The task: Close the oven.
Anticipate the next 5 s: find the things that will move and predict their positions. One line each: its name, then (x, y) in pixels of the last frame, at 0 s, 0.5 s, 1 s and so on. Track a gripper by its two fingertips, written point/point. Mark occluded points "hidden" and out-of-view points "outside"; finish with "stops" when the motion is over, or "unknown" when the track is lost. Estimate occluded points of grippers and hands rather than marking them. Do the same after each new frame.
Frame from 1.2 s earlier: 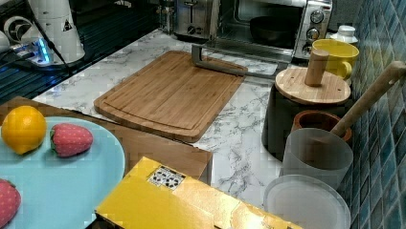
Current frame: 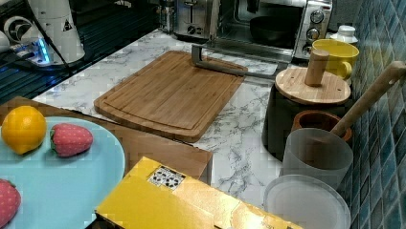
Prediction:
robot gripper: (235, 1)/(252, 12) (232, 15)/(250, 28) (228, 29)/(249, 43) (225, 43)/(247, 59) (222, 52)/(239, 64) (219, 60)/(230, 67) (216, 67)/(221, 70) (217, 65)/(223, 68) (219, 59)/(225, 61) outside outside

